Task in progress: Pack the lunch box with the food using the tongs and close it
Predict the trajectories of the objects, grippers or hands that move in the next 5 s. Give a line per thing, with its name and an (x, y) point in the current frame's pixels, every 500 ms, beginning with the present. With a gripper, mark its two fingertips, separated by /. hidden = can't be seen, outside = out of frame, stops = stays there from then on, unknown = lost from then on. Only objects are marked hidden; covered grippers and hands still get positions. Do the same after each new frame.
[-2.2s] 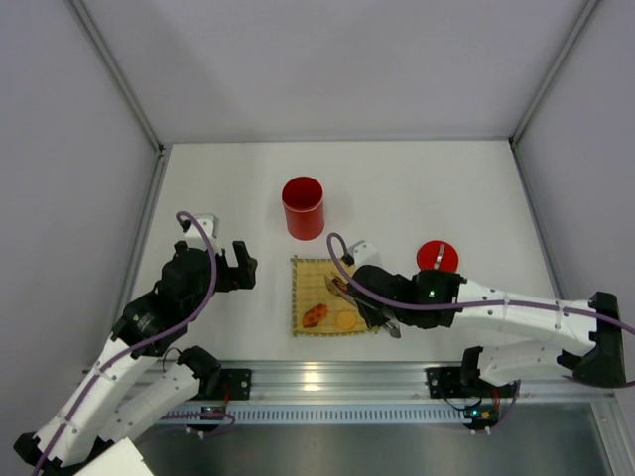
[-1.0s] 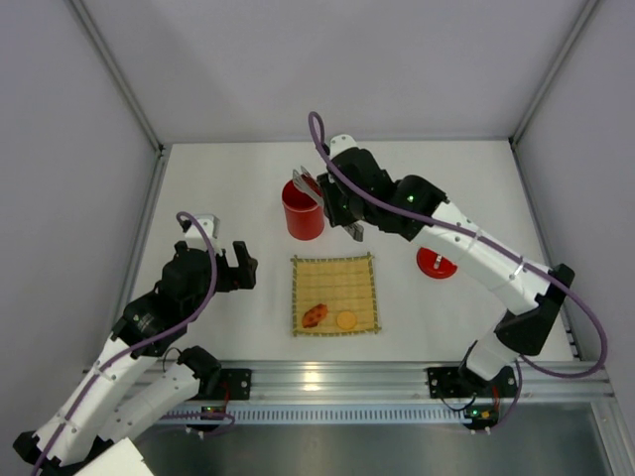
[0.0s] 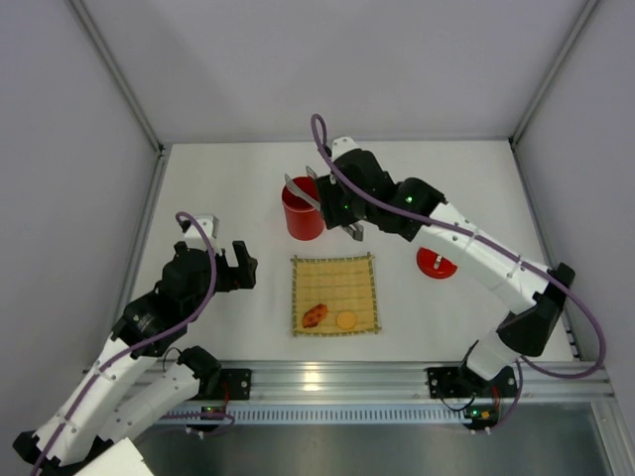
metal tongs: (326, 202) (340, 276) (369, 311) (372, 323) (373, 330) (373, 337) (373, 338) (375, 327) (362, 255) (334, 205) (318, 205)
round yellow cracker: (346, 320) (346, 320) (346, 320) (346, 320) (346, 320) (346, 320) (348, 317) (352, 302) (340, 227) (315, 181) (300, 185)
right gripper: (328, 215)/(342, 203) (347, 290)/(360, 276) (370, 323)/(383, 311) (372, 334)/(386, 322) (373, 341)/(387, 330) (371, 348)/(386, 336) (371, 348)/(385, 338) (375, 339)/(386, 330) (361, 269)/(373, 260) (333, 218)/(345, 210) (317, 217)/(330, 207)

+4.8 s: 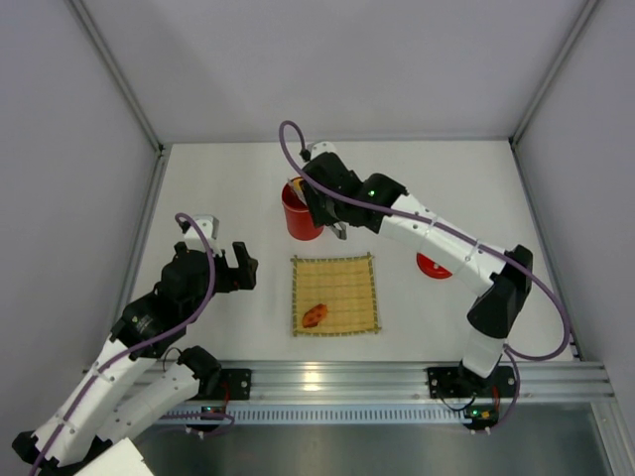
metal tongs: (319, 206) (318, 203) (350, 266) (356, 316) (358, 329) (357, 334) (355, 336) (349, 331) (344, 322) (342, 322) (345, 313)
right gripper: (317, 217)/(329, 208) (317, 216)/(332, 204) (356, 283)/(369, 268) (357, 329)/(369, 314) (358, 341)/(369, 325) (357, 345)/(368, 329) (356, 347)/(367, 332) (352, 342)/(362, 327) (347, 333)/(356, 319) (347, 330)/(354, 321) (350, 322)/(357, 313)

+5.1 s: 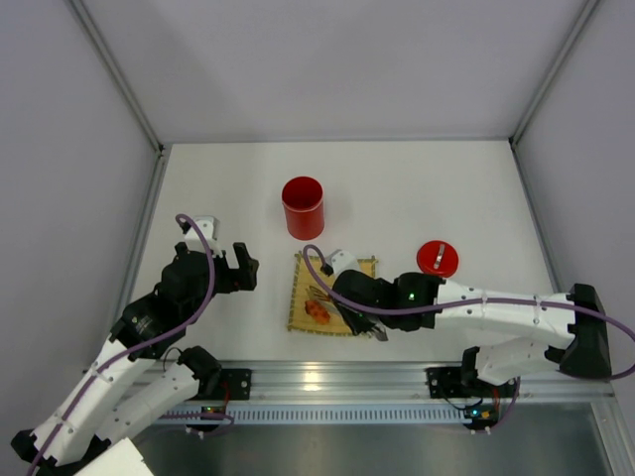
metal tongs: (345, 311) (347, 315) (348, 318) (348, 323) (348, 326) (343, 307) (338, 231) (332, 205) (327, 205) (332, 201) (395, 177)
orange chicken wing: (316, 311) (316, 311) (316, 311) (316, 311) (316, 310) (310, 283) (309, 202) (306, 183) (304, 195) (303, 204) (304, 205)
right gripper: (350, 320)/(357, 311) (351, 325)/(359, 314) (352, 330)/(361, 316) (353, 334)/(362, 321) (355, 336)/(362, 325) (351, 318)/(358, 308) (343, 245)/(353, 235) (335, 217)/(346, 207) (328, 216)/(342, 205) (332, 213)/(347, 202) (391, 188)/(410, 186)

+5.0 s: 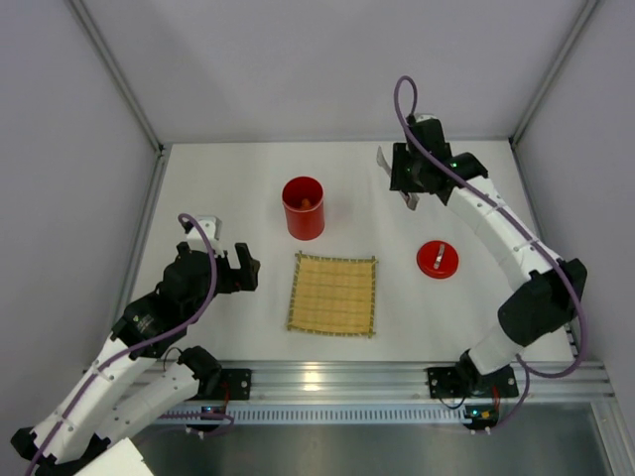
metal tongs: (400, 176) (396, 183) (395, 203) (395, 211) stops
round red lid: (438, 259) (438, 259) (438, 259) (438, 259) (438, 259) (437, 255) (437, 239) (436, 223) (388, 206) (323, 187) (306, 184)
right gripper: (396, 186)/(415, 184) (387, 190)/(410, 190) (383, 209)/(411, 210) (382, 216)/(418, 218) (406, 226)/(437, 231) (430, 250)/(448, 254) (433, 236)/(446, 239) (435, 222)/(443, 224) (388, 205)/(395, 206) (324, 186)/(331, 187) (307, 184)/(314, 183)

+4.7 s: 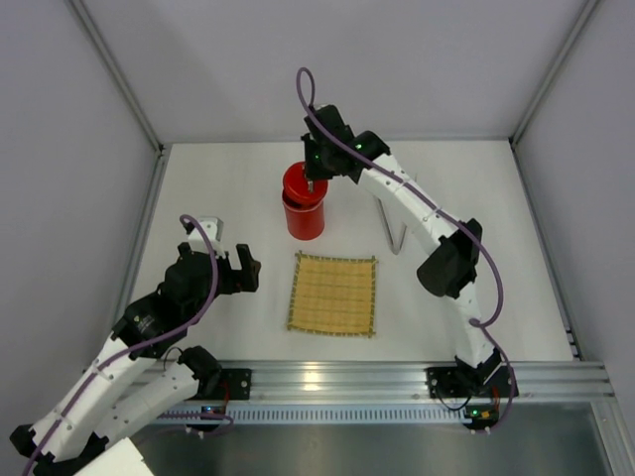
round red lid: (306, 183) (306, 185) (304, 188) (301, 191) (301, 192) (300, 193) (299, 194) (304, 188) (310, 182) (316, 177) (333, 185)
left gripper: (242, 244)/(223, 251) (242, 244)/(223, 251) (242, 244)/(223, 251) (242, 244)/(223, 251) (242, 244)/(223, 251) (243, 244)/(224, 251) (243, 244)/(224, 250) (245, 228)/(228, 230) (247, 212)/(232, 209) (249, 196)/(236, 188) (272, 187)/(266, 188)
right gripper: (307, 182)/(314, 182) (307, 185)/(314, 184) (305, 187)/(312, 186) (303, 190)/(309, 189) (303, 191)/(310, 189) (300, 194)/(310, 190) (297, 196)/(311, 191) (304, 192)/(316, 188) (312, 188)/(321, 184) (319, 183)/(326, 181) (336, 192)/(343, 189)

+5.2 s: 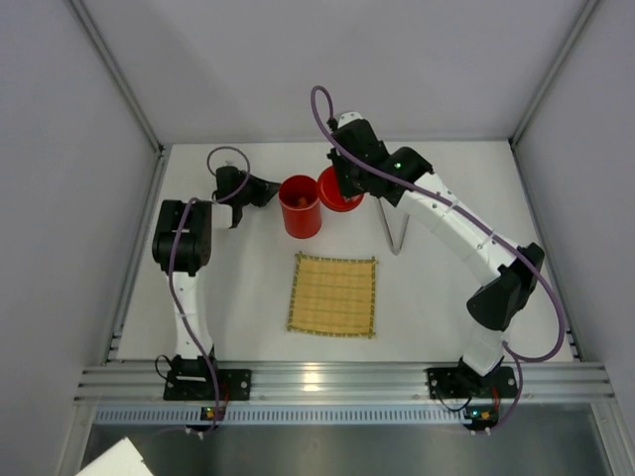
orange chicken wing: (301, 203) (310, 211) (322, 224) hidden hidden hidden hidden hidden hidden hidden hidden
round red lid: (340, 188) (336, 183) (332, 193) (331, 207) (331, 215) (328, 217) (328, 218) stops
red cylindrical lunch box: (301, 206) (310, 214) (322, 228) (327, 232) stops
left gripper: (282, 183)/(278, 188) (306, 182)/(299, 188) (313, 202)/(308, 221) (314, 207)/(311, 232) (318, 194)/(314, 203) (306, 189)/(303, 193) (303, 193)/(301, 196) (304, 194)/(302, 197) (304, 197)/(302, 201) (302, 197)/(300, 200) (298, 185)/(293, 193)
right gripper: (343, 195)/(350, 192) (339, 190)/(346, 187) (334, 196)/(341, 193) (333, 207)/(340, 204) (333, 213)/(340, 210) (330, 215)/(337, 212) (330, 215)/(337, 212) (329, 217)/(336, 214) (328, 217)/(335, 214) (322, 217)/(335, 212) (318, 219)/(338, 210)

